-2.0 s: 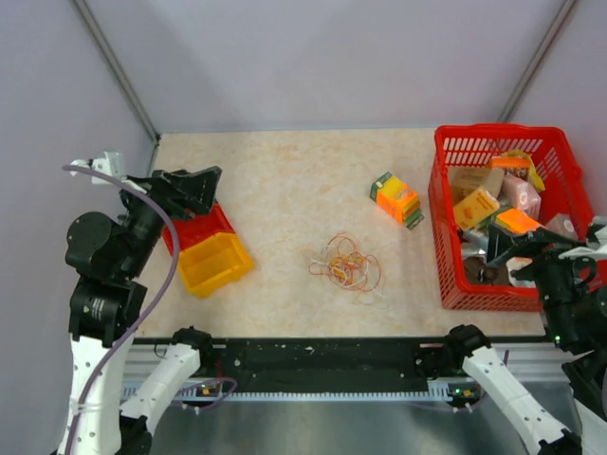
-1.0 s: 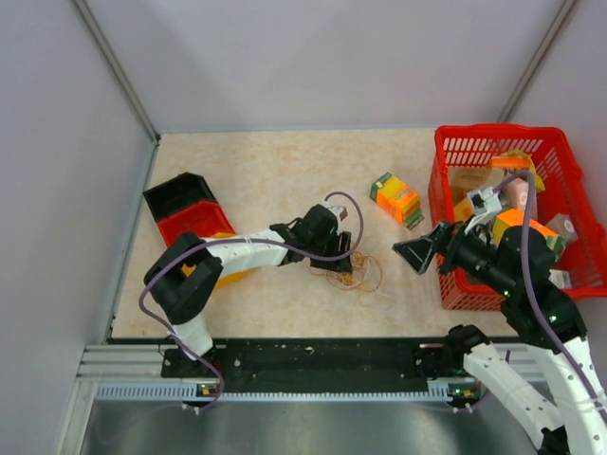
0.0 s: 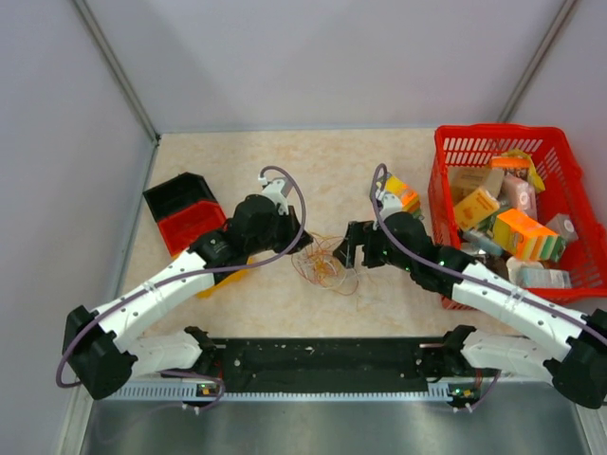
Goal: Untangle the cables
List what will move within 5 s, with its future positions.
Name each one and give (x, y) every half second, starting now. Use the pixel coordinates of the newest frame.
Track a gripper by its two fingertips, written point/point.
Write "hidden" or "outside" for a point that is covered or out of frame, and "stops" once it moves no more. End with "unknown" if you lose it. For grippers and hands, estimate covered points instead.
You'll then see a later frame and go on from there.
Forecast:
orange cable: (322, 260) (324, 262) (331, 259) (332, 258) (331, 258) (304, 227) (282, 203) (272, 192) (269, 169) (344, 205) (344, 195)
orange cable: (324, 265) (323, 270) (328, 270) (329, 269) (329, 269) (328, 271) (326, 274) (324, 278) (324, 279) (329, 284) (331, 288)
orange cable: (335, 272) (336, 277) (337, 277) (338, 277) (338, 278) (339, 278) (338, 280) (337, 282) (336, 282) (343, 279) (353, 284)
yellow cable: (323, 265) (325, 271) (329, 271) (330, 271) (330, 272) (332, 272) (330, 275) (329, 279) (336, 282) (366, 291) (368, 319)
white cable: (328, 268) (324, 270) (327, 271) (327, 271) (326, 273) (324, 272) (320, 274) (319, 277) (319, 279) (323, 283) (318, 282)
white cable: (333, 274) (330, 275) (332, 275) (332, 275) (332, 276) (331, 277) (329, 279) (327, 280) (328, 282) stops
robot's left gripper: (312, 240)/(312, 240) (318, 242)/(321, 243) (312, 262)/(324, 262) (295, 262)/(317, 262) (313, 266)/(313, 266) (275, 180)/(275, 180) (233, 125)/(233, 125) (233, 115)/(233, 115) (237, 145)/(237, 145) (305, 204)/(305, 204) (327, 204)/(327, 204)
robot's right gripper: (334, 253)/(361, 248) (325, 246)/(327, 246) (345, 243)/(345, 243) (348, 243)/(348, 243) (350, 245)/(350, 245) (366, 255)/(366, 255) (359, 255)/(371, 253) (308, 262)/(329, 238) (303, 240)/(303, 240) (340, 187)/(340, 187) (337, 176)/(337, 176)

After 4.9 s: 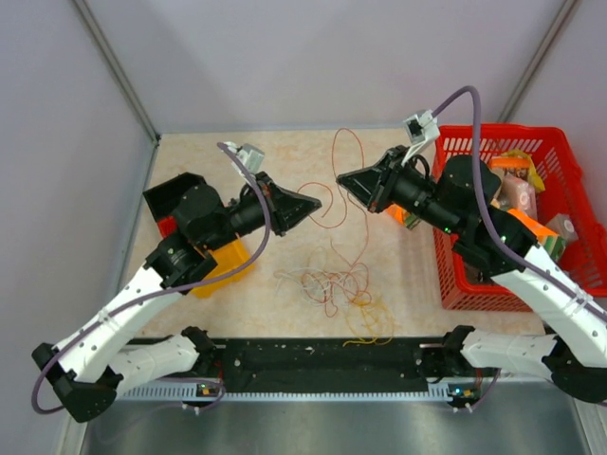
orange cable: (345, 197) (337, 180) (343, 202) (256, 196) (201, 192) hidden hidden (201, 267) stops
robot's left gripper: (321, 202)/(321, 202) (343, 207)/(349, 212) (350, 211)/(350, 211) (251, 192)/(251, 192) (217, 221)/(217, 221) (203, 243)/(203, 243) (210, 256)/(210, 256) (198, 255)/(198, 255) (201, 275)/(203, 265) (199, 262)/(205, 243) (289, 255)/(304, 255)
robot's right gripper: (338, 177)/(338, 177) (327, 176)/(327, 176) (327, 186)/(330, 186) (347, 231)/(370, 222) (357, 242)/(379, 231) (354, 243)/(376, 233) (350, 245)/(372, 235) (345, 247)/(367, 238) (338, 249)/(360, 239) (337, 252)/(359, 243) (340, 283)/(359, 275)

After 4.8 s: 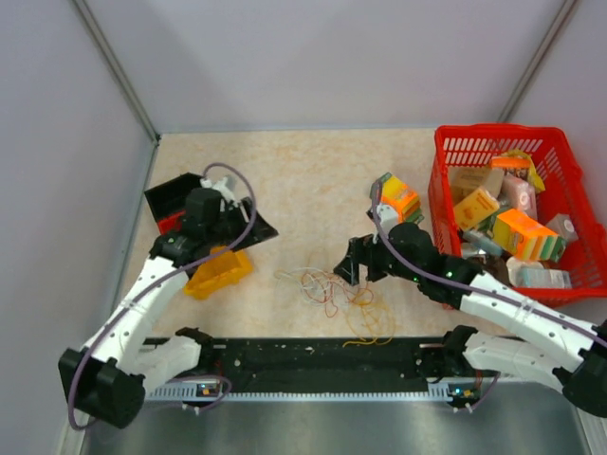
orange cable: (331, 288) (331, 289) (331, 289) (331, 290) (334, 284) (340, 248) (343, 184) (347, 158) (338, 206) (314, 203) (314, 202)
orange cable: (353, 284) (353, 284) (353, 284) (354, 285) (356, 285) (360, 282) (363, 279) stops
white cable: (318, 282) (318, 282) (319, 284) (322, 286) (327, 284) (333, 277) stops
white cable: (325, 285) (325, 285) (326, 286) (328, 288) (334, 286) (341, 280) (345, 278) stops
robot's left gripper: (261, 238)/(276, 232) (313, 283)/(321, 285) (315, 285)/(324, 288) (331, 293)/(338, 296) (334, 296)/(334, 296) (356, 219)/(356, 219) (343, 157)/(343, 157) (340, 116)/(340, 116) (337, 173)/(337, 173) (315, 174)/(315, 174) (315, 175)/(315, 175)
robot's right gripper: (335, 270)/(358, 260) (348, 299)/(364, 293) (351, 293)/(359, 291) (355, 291)/(358, 290) (355, 290)/(359, 289) (355, 282)/(374, 277) (347, 249)/(374, 237) (329, 238)/(351, 222) (362, 217)/(389, 193) (315, 220)/(342, 197) (313, 207)/(334, 193)

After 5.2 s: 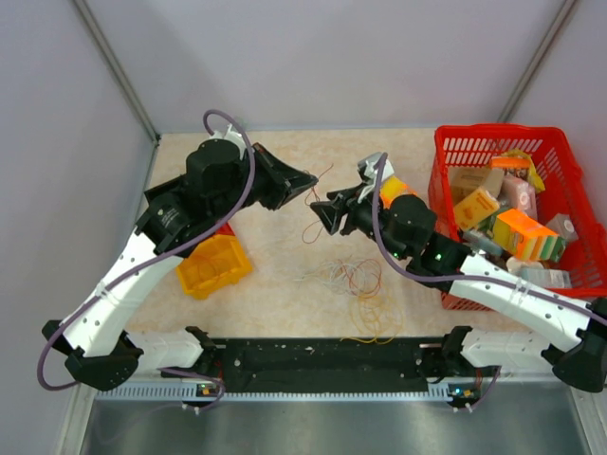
orange cable: (315, 202) (322, 208) (319, 217) (327, 230) (334, 228) (335, 228) (341, 210) (351, 207) (355, 208) (358, 209) (334, 203)
robot's left gripper: (315, 179)/(315, 179) (316, 178)/(316, 178) (319, 178)/(319, 178) (292, 211)/(313, 218) (281, 203)/(301, 215) (316, 225)/(331, 249) (334, 234)/(350, 259) (340, 229)/(352, 240) (341, 223)/(363, 242) (351, 228)/(356, 231) (328, 220)/(328, 220)
robot's right gripper: (312, 204)/(326, 195) (308, 204)/(324, 195) (314, 203)/(314, 203) (330, 213)/(330, 213) (337, 227)/(337, 227) (334, 223)/(334, 223) (331, 213)/(331, 213) (342, 211)/(342, 211) (343, 211)/(343, 211) (346, 211)/(346, 211) (355, 213)/(372, 220)

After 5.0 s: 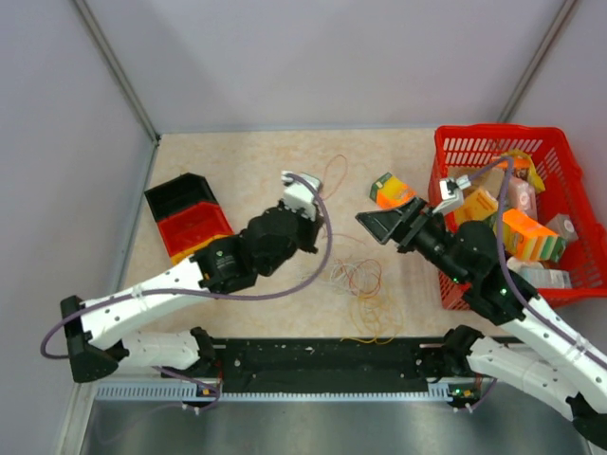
orange cable: (332, 203) (186, 197) (218, 250) (215, 260) (211, 270) stops
robot's left gripper: (323, 218)/(323, 218) (215, 216)/(215, 216) (206, 248)/(206, 248) (216, 262)/(216, 262) (220, 270)/(226, 260) (191, 257)/(208, 234) (175, 259)/(184, 240) (186, 260)/(191, 250) (192, 257)/(192, 257) (194, 272)/(204, 250) (280, 244)/(295, 242)
robot's right gripper: (357, 214)/(375, 220) (363, 229)/(387, 225) (364, 235)/(387, 230) (363, 237)/(386, 233) (357, 239)/(380, 234) (354, 240)/(378, 236) (360, 241)/(382, 235) (359, 242)/(381, 236) (357, 244)/(380, 239) (349, 258)/(374, 254) (356, 285)/(376, 281)

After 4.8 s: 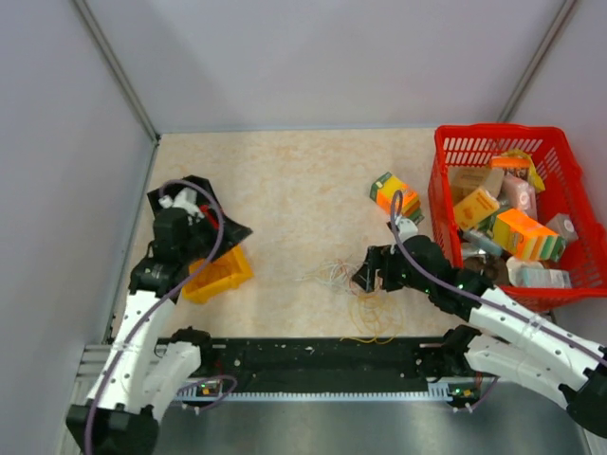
orange cable: (364, 279) (364, 279) (364, 279) (364, 279) (364, 279) (363, 279) (360, 282) (357, 287) (353, 292) stops
yellow cable: (373, 316) (373, 316) (373, 316) (373, 316) (373, 316) (373, 316) (372, 308) (371, 298) (370, 288) stops
white cable: (337, 276) (337, 276) (337, 276) (337, 276) (337, 276) (340, 274) (334, 251) (325, 222) (315, 192) (301, 182) (246, 165)
white cable: (346, 278) (346, 278) (346, 278) (346, 278) (346, 278) (348, 277) (341, 275) (333, 272) (324, 269) stops
robot's left gripper: (236, 242)/(251, 231) (321, 273)/(333, 276) (327, 279)/(337, 281) (329, 277)/(339, 278) (333, 270)/(340, 271) (337, 269)/(337, 269) (341, 229)/(341, 229) (233, 162)/(233, 162) (284, 159)/(284, 159) (303, 156)/(303, 156) (212, 136)/(212, 136)
robot's right gripper: (353, 277)/(377, 273) (364, 294)/(381, 291) (365, 295)/(381, 293) (363, 298)/(378, 296) (361, 297)/(376, 295) (358, 295)/(373, 294) (359, 273)/(374, 275) (367, 264)/(385, 266) (331, 249)/(352, 236) (334, 224)/(334, 224) (361, 243)/(361, 243)

